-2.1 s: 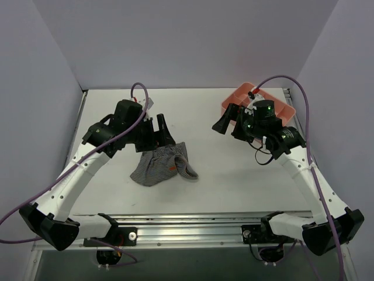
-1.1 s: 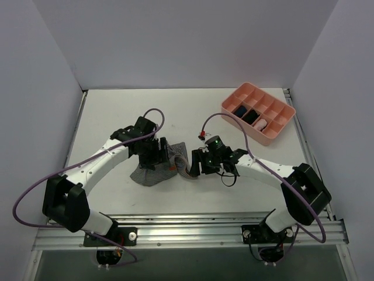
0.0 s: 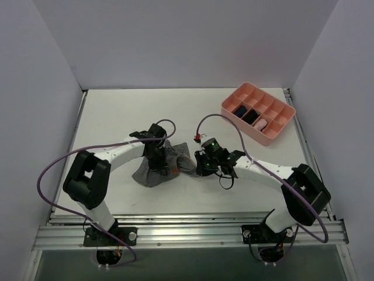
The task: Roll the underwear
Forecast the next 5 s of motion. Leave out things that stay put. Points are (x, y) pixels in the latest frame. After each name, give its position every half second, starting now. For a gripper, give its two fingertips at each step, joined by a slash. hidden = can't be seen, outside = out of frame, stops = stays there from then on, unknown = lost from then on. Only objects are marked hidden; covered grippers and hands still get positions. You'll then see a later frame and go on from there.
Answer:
grey striped underwear: (164, 166) (176, 168) (179, 169) (180, 170) (187, 169) (189, 177) stops
robot's left gripper: (167, 174)/(167, 174) (169, 168)/(175, 167) (185, 184)/(196, 181) (183, 180)/(183, 180) (173, 170)/(174, 170) (167, 170)/(174, 170) (163, 163)/(172, 163) (168, 182)/(178, 182) (172, 183)/(181, 182) (172, 183)/(172, 183) (164, 174)/(164, 174)
robot's right gripper: (197, 172)/(197, 172) (204, 175)/(204, 175) (201, 180)/(201, 180) (204, 180)/(204, 180) (214, 159)/(214, 159) (208, 155)/(208, 155) (202, 163)/(202, 163) (198, 162)/(198, 162) (199, 164)/(199, 164) (202, 165)/(202, 165) (222, 160)/(222, 160)

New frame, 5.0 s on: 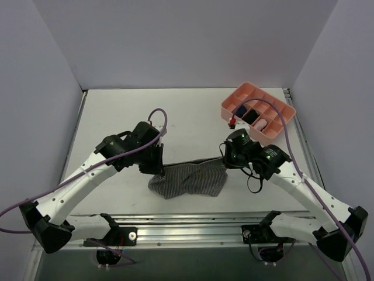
grey striped underwear: (190, 179) (202, 179) (196, 175) (178, 168) (176, 164) (175, 162) (178, 161) (183, 157) stops
robot's left gripper: (164, 174)/(164, 174) (171, 183)/(171, 183) (165, 172)/(165, 172) (145, 154)/(147, 153) (130, 140)/(137, 136) (134, 152)/(140, 149) (128, 161)/(134, 159) (133, 152)/(140, 148) (141, 154)/(148, 149) (139, 158)/(146, 154) (141, 162)/(146, 158)
robot's right gripper: (222, 160)/(222, 160) (241, 155)/(241, 155) (223, 145)/(223, 145) (188, 135)/(188, 135) (199, 126)/(205, 126) (208, 148)/(212, 148) (216, 150)/(216, 150) (217, 130)/(220, 130) (165, 170)/(169, 168) (155, 185)/(159, 183) (155, 191)/(158, 189)

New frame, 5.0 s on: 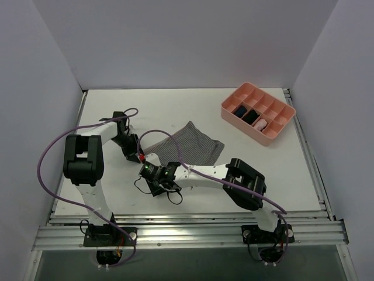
grey striped underwear: (183, 157) (183, 158) (185, 158) (185, 159) (185, 159) (182, 160) (172, 168) (166, 172) (160, 173) (158, 174) (165, 166)
robot's left gripper: (140, 162)/(146, 158) (144, 159)/(144, 159) (140, 154)/(143, 152) (141, 163)/(147, 159) (143, 163)/(148, 159) (143, 160)/(143, 160) (131, 164)/(131, 164) (124, 169)/(124, 169) (121, 167)/(121, 167) (133, 152)/(133, 151) (151, 131)/(151, 131)
robot's right gripper: (155, 191)/(158, 189) (158, 190)/(158, 190) (165, 193)/(165, 193) (166, 194)/(166, 194) (165, 195)/(165, 195) (164, 195)/(164, 195) (159, 208)/(159, 208) (153, 205)/(153, 205) (158, 195)/(158, 195) (163, 182)/(163, 182) (179, 160)/(179, 160)

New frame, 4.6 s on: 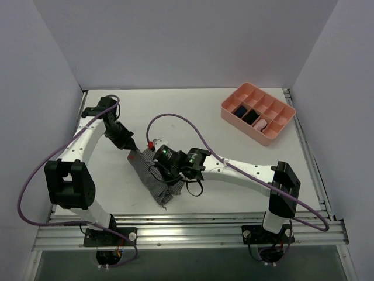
grey striped underwear: (158, 174) (167, 164) (172, 157) (172, 157) (171, 167) stops
robot's left gripper: (136, 149)/(136, 149) (160, 128)/(160, 128) (166, 130)/(173, 122) (144, 141)/(153, 134) (132, 146)/(140, 139) (163, 137)/(172, 133) (154, 166)/(162, 162) (175, 188)/(183, 187) (185, 190)/(192, 190) (185, 193)/(186, 193) (182, 195)/(182, 195)
robot's right gripper: (164, 180)/(164, 180) (186, 154)/(186, 154) (197, 161)/(202, 160) (197, 147)/(200, 147) (194, 172)/(195, 171) (193, 174)/(197, 174) (192, 152)/(197, 153) (189, 154)/(193, 155) (190, 154)/(193, 155) (192, 155)/(192, 155) (194, 150)/(194, 150)

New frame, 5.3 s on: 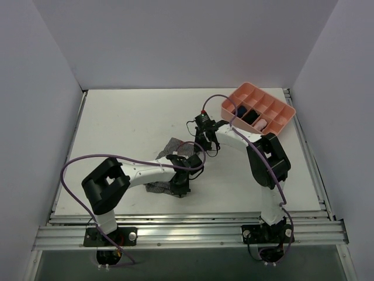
robot's left gripper: (180, 196)/(181, 196) (177, 180)/(184, 180) (176, 188)/(182, 188) (179, 189)/(179, 189) (178, 188)/(178, 188) (175, 189)/(180, 189) (175, 189)/(182, 190) (178, 189)/(178, 189) (178, 191)/(178, 191) (177, 192)/(182, 192) (161, 170)/(167, 168)

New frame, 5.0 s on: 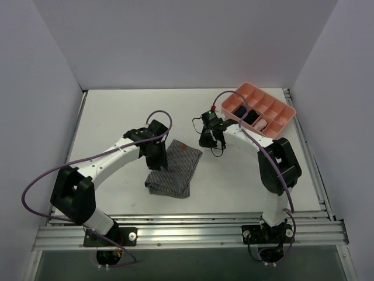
robot's left gripper: (161, 170)/(167, 168) (146, 185)/(153, 183) (147, 176)/(154, 174) (153, 180)/(159, 178) (151, 182)/(158, 180) (181, 178)/(188, 176) (186, 193)/(194, 191) (180, 165)/(188, 163) (147, 173)/(154, 169) (165, 173)/(173, 171) (177, 180)/(186, 180)
robot's right gripper: (200, 146)/(200, 146) (197, 155)/(197, 155) (197, 151)/(197, 151) (181, 147)/(181, 147) (186, 143)/(186, 143) (200, 153)/(200, 153) (203, 154)/(203, 154) (199, 151)/(206, 153) (185, 138)/(192, 140) (206, 158)/(213, 160) (203, 157)/(210, 159)

